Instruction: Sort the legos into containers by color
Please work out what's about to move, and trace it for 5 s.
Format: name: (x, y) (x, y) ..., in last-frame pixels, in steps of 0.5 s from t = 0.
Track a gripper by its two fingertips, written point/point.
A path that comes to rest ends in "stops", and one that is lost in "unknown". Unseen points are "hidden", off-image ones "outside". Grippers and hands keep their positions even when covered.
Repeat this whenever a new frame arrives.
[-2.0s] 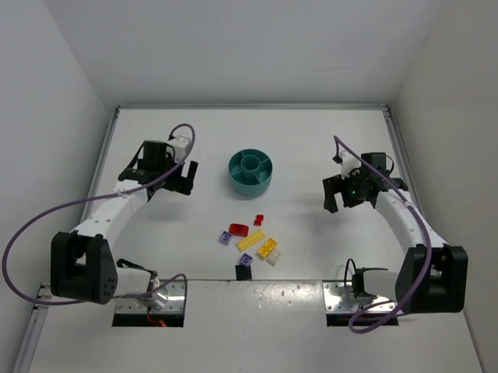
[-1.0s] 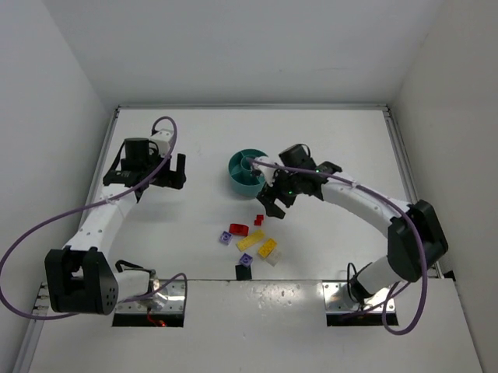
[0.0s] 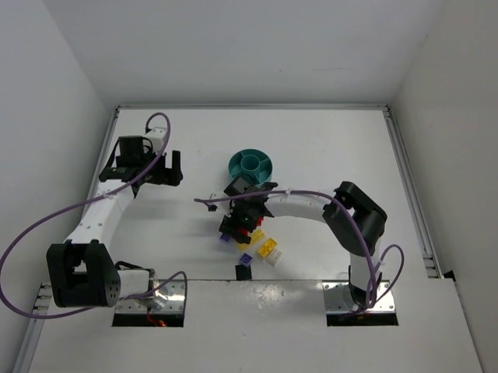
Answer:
large red lego brick: (239, 229) (239, 230) (239, 231) (240, 230) (240, 227) (245, 206) (250, 181) (260, 162) (264, 159) (264, 167) (263, 168)
robot's left gripper: (157, 172)/(182, 176) (156, 176)/(180, 180) (155, 181)/(179, 186) (157, 183)/(181, 187) (157, 182)/(181, 187) (158, 184)/(182, 189) (158, 183)/(181, 188) (157, 177)/(181, 183) (159, 175)/(183, 180) stops
robot's right gripper: (240, 241)/(246, 220) (233, 237)/(240, 218) (234, 240)/(239, 224) (239, 244)/(243, 229) (238, 239)/(243, 223) (238, 240)/(242, 224) (242, 213)/(246, 206) (263, 163)/(269, 158) (257, 165)/(262, 163) (260, 168)/(264, 168) (259, 167)/(263, 167)

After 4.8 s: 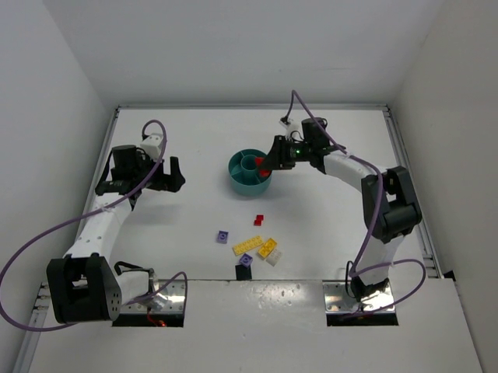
robot's right gripper: (259, 167)/(263, 167) (257, 166)/(265, 167) (261, 168)/(270, 168) (273, 204)/(278, 192) (265, 230)/(269, 214) (258, 229)/(263, 209) (257, 228)/(261, 210) (256, 223)/(258, 215) (257, 218)/(260, 211) (251, 188)/(255, 181) (259, 173)/(263, 167)

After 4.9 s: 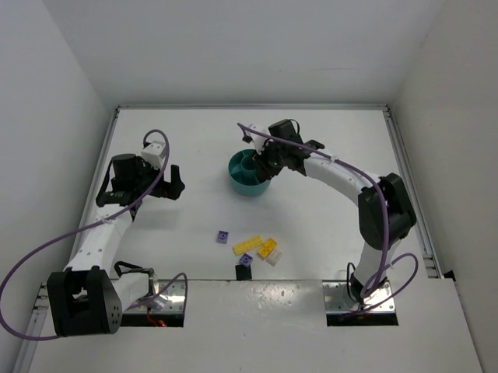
purple square lego: (223, 236) (223, 236) (223, 236) (223, 236) (223, 236) (223, 236) (223, 235) (224, 229) (225, 225) hidden hidden
robot's left gripper: (160, 178)/(184, 185) (160, 177)/(184, 184) (167, 180)/(189, 191) (207, 210)/(216, 233) (215, 208)/(228, 226) (218, 221)/(232, 238) (219, 227)/(232, 242) (219, 231)/(227, 238) (227, 184)/(236, 192) (233, 167)/(243, 173) (236, 164)/(246, 170)
robot's right gripper: (258, 173)/(263, 167) (258, 176)/(266, 166) (258, 171)/(269, 160) (287, 177)/(301, 171) (293, 174)/(307, 170) stops

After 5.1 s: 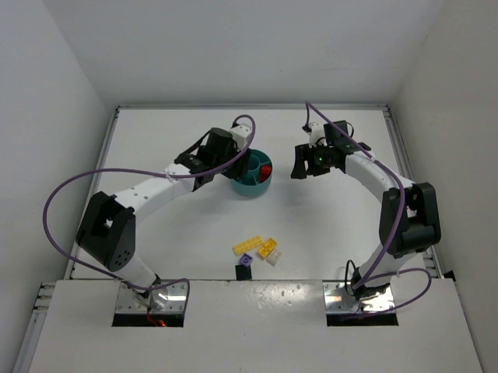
purple square lego: (246, 260) (246, 260) (246, 260) (246, 260) hidden hidden hidden hidden (234, 174) (240, 179) (242, 181)
robot's left gripper: (237, 164)/(247, 170) (238, 166)/(249, 173) (248, 176)/(257, 186) (246, 243)/(242, 259) (247, 254)/(237, 272) (251, 256)/(241, 273) (253, 256)/(248, 266) (252, 222)/(252, 231) (230, 169)/(236, 174) (237, 168)/(243, 173) (240, 170)/(246, 175)

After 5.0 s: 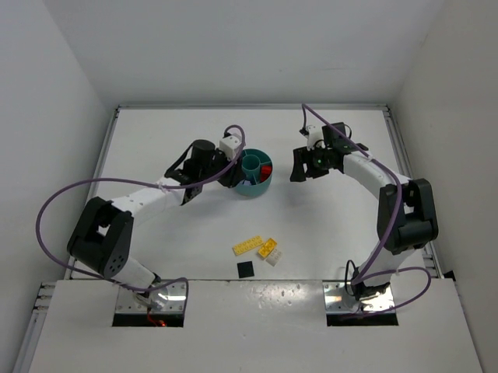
robot's left gripper: (240, 170)/(246, 175) (241, 169)/(248, 175) (233, 160)/(248, 171) (192, 159)/(210, 167) (185, 157)/(204, 164) (184, 157)/(203, 164) (178, 159)/(197, 166) (174, 157)/(194, 163) (176, 159)/(195, 166) (177, 155)/(196, 162) (177, 152)/(196, 159)
robot's right gripper: (291, 179)/(305, 175) (291, 179)/(305, 175) (292, 191)/(304, 184) (280, 243)/(282, 227) (277, 265)/(281, 249) (275, 267)/(283, 250) (272, 265)/(279, 250) (273, 261)/(278, 250) (273, 249)/(277, 237) (248, 167)/(256, 156) (234, 158)/(241, 149)

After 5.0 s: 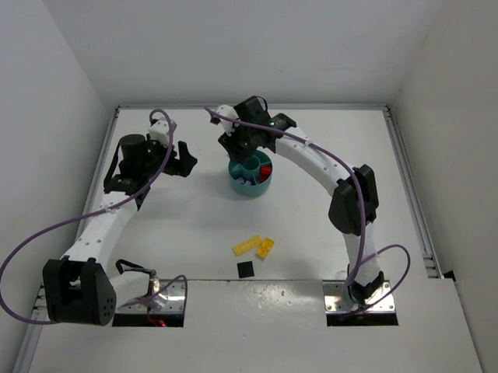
black square lego: (245, 270) (245, 270) (245, 270) (245, 270) (245, 270) (245, 270) (245, 270) (245, 270) (245, 270) (249, 249) (244, 244)
robot's left gripper: (177, 152)/(196, 159) (178, 151)/(197, 157) (179, 153)/(198, 159) (180, 154)/(198, 160) (180, 156)/(199, 162) (236, 207)/(242, 228) (249, 248)/(251, 266) (245, 253)/(247, 271) (243, 251)/(246, 267) (244, 233)/(248, 248) (242, 222)/(247, 237)
robot's right gripper: (234, 158)/(241, 149) (230, 161)/(237, 152) (231, 160)/(237, 151) (234, 162)/(240, 153) (234, 161)/(242, 149) (279, 158)/(291, 150) (314, 169)/(328, 164) (317, 169)/(332, 165) (318, 172)/(332, 168) stops

